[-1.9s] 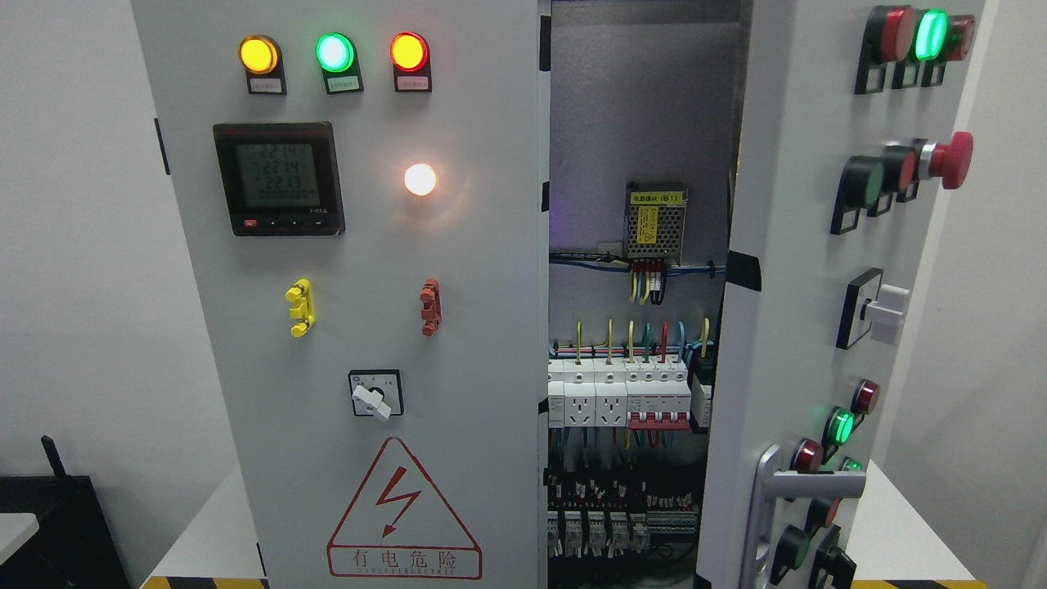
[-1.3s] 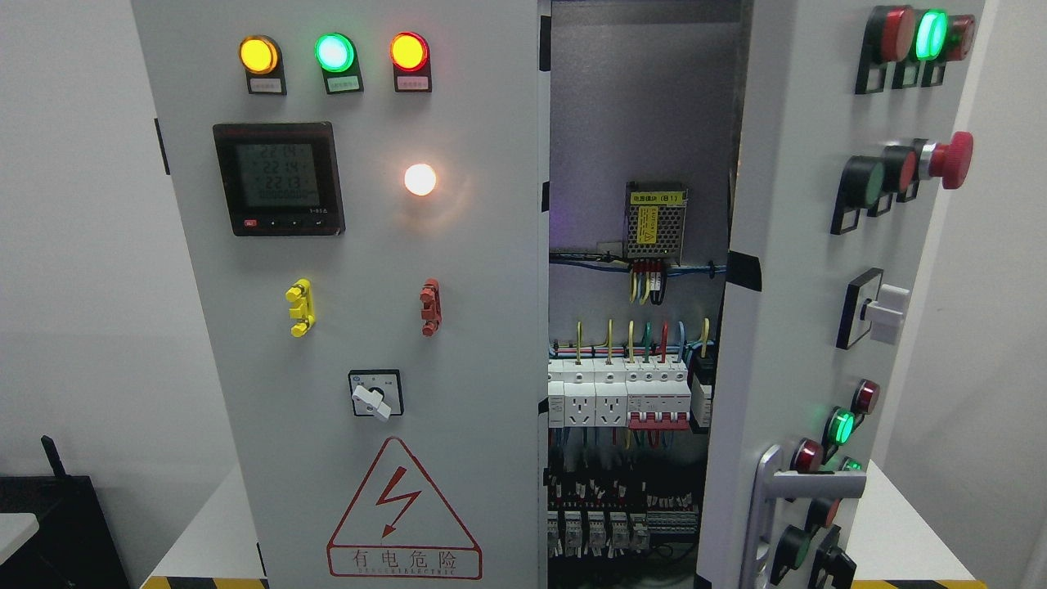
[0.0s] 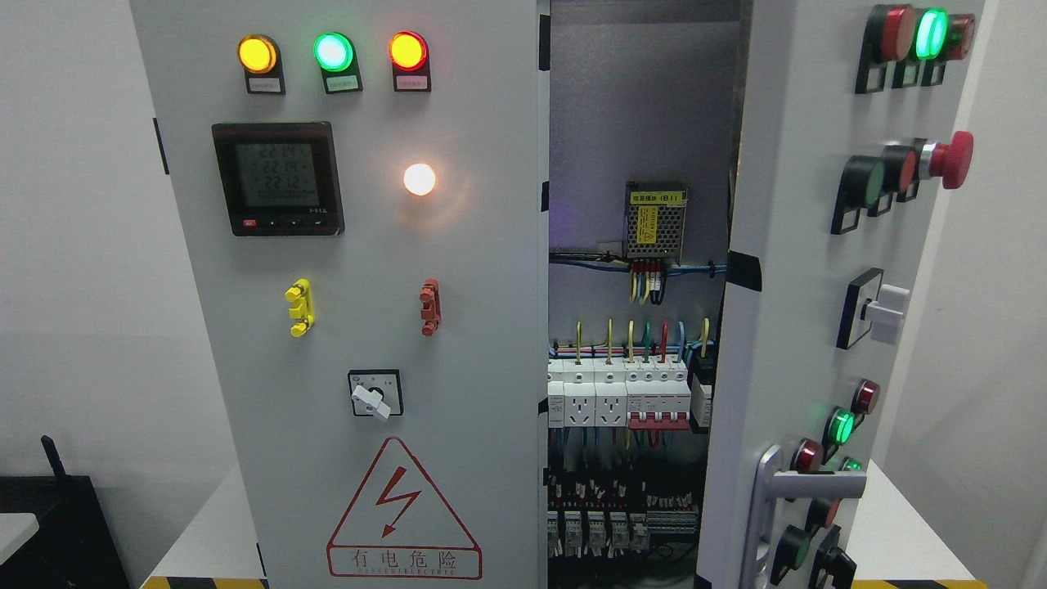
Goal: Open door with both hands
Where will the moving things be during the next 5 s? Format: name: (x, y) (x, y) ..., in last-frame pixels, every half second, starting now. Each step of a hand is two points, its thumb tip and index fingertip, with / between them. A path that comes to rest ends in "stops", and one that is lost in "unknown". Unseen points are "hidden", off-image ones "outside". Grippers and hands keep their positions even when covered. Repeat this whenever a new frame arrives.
left robot hand: outside outside outside outside (0, 553)/(154, 546) (0, 474)/(207, 476) (8, 372)/(278, 393) (155, 253)/(407, 311) (339, 241)/(518, 309) (461, 233)/(610, 311) (577, 215)/(716, 304)

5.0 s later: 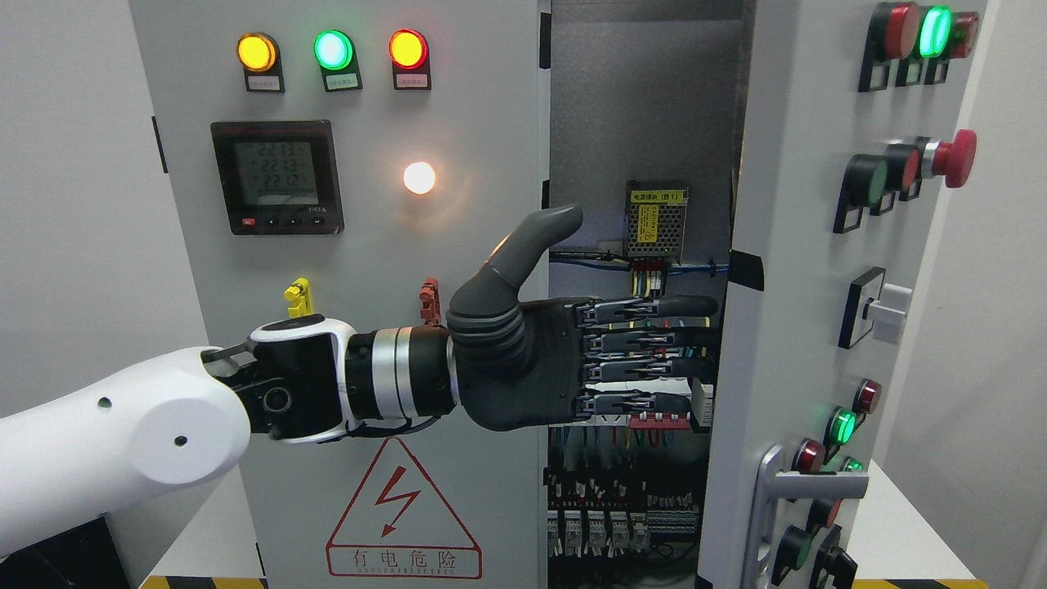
grey cabinet door with handle and buttons: (828, 288) (828, 288) (877, 290) (924, 301) (966, 315) (973, 321) (977, 325) stops
left robot hand: (578, 214)/(717, 304) (666, 213)/(785, 308) (733, 221)/(849, 322) (819, 235)/(933, 342) (925, 263)/(1024, 378) (1001, 300)/(1038, 420) (1045, 330)/(1045, 453) (1045, 346)/(1045, 469) (1022, 341)/(1045, 454) (879, 348)/(952, 439) (627, 442)/(719, 510)

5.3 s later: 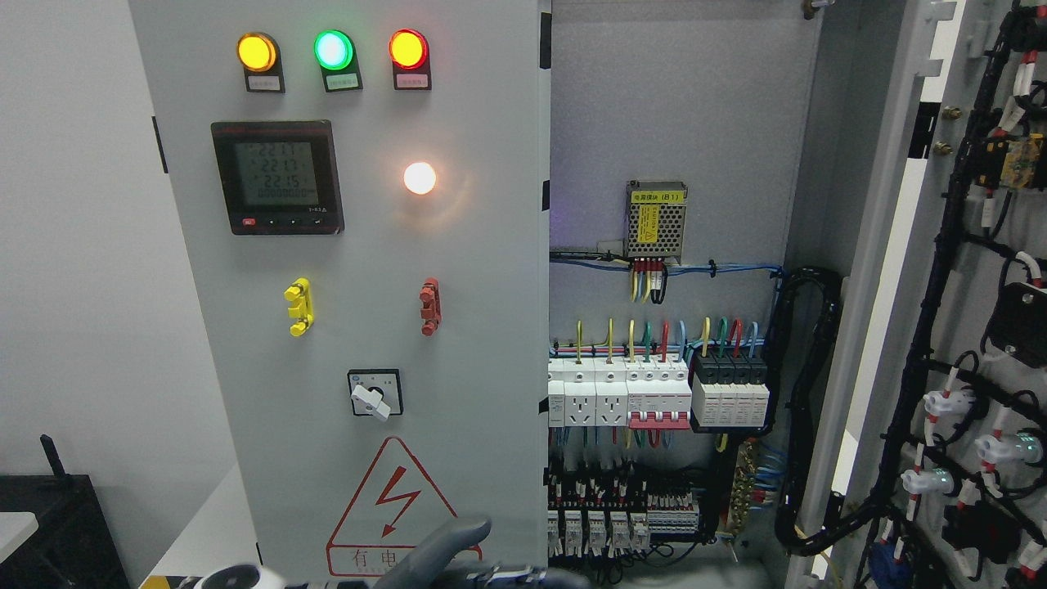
robot's left hand: (541, 571) outside outside outside outside outside outside outside outside outside outside

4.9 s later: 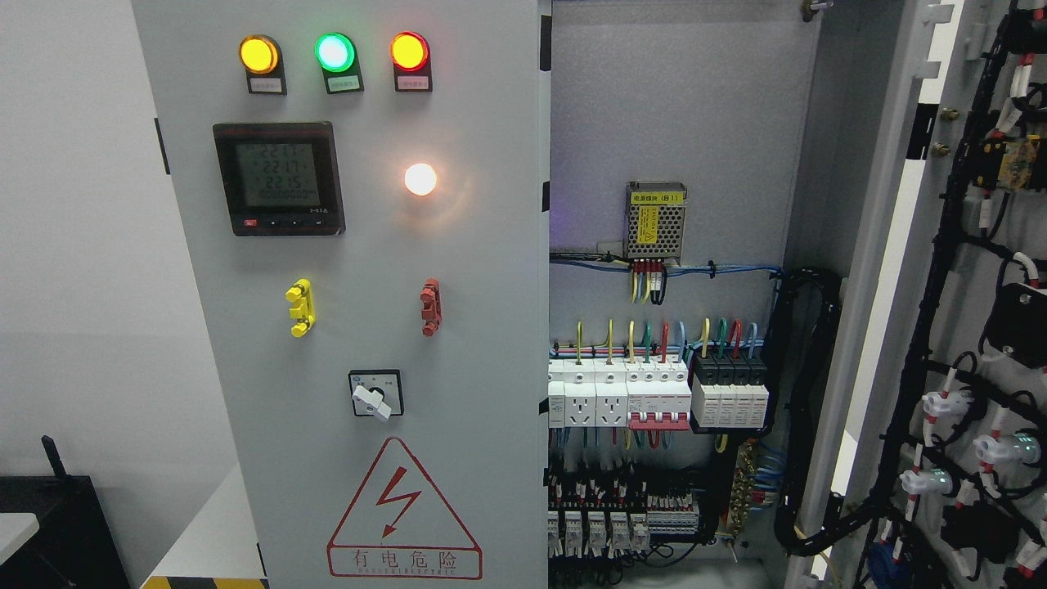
right robot hand: outside outside outside outside outside outside (653, 587)/(623, 564) (642, 568)/(614, 534) (629, 536)/(601, 501) (621, 507)/(592, 478) (612, 477)/(583, 456)

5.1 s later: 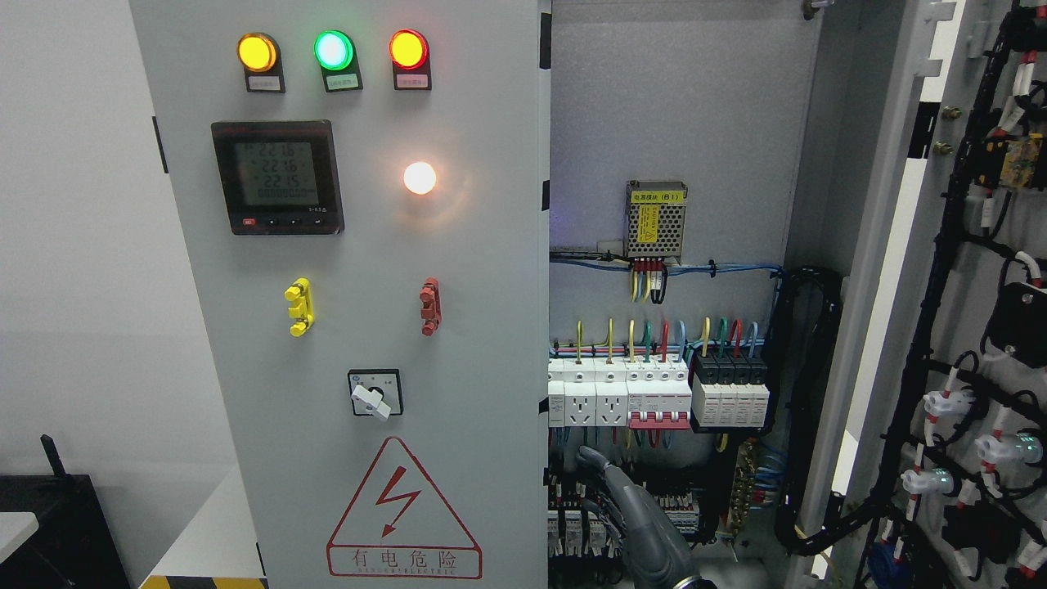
right robot hand: (610, 471)/(581, 452) (606, 466)/(576, 449) (603, 461)/(570, 446) (599, 456)/(564, 441) (599, 454)/(563, 438) (593, 453)/(556, 437) (587, 450)/(546, 436) (586, 446)/(542, 432) (588, 441)/(541, 428) (590, 436)/(539, 425) (592, 433)/(538, 421)

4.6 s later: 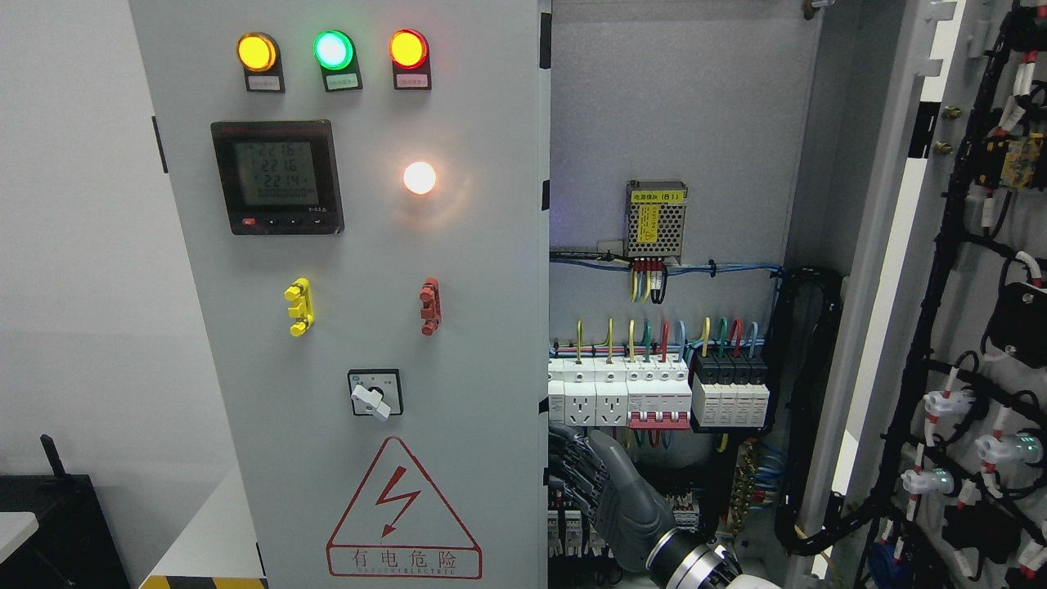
grey cabinet door with meter and warning sign: (366, 285) (366, 285) (366, 285) (366, 285) (363, 287) (362, 288) (359, 288) (356, 289) (351, 291) (341, 292) (327, 294)
right robot hand: (591, 435)/(538, 424) (592, 432)/(538, 420) (589, 433)/(538, 424) (585, 434)/(538, 427) (579, 436)/(536, 430) (576, 438)/(533, 434) (569, 447)/(528, 443) (560, 456)/(519, 454) (550, 470)/(509, 471) (537, 490)/(493, 494) (515, 516)/(472, 522)

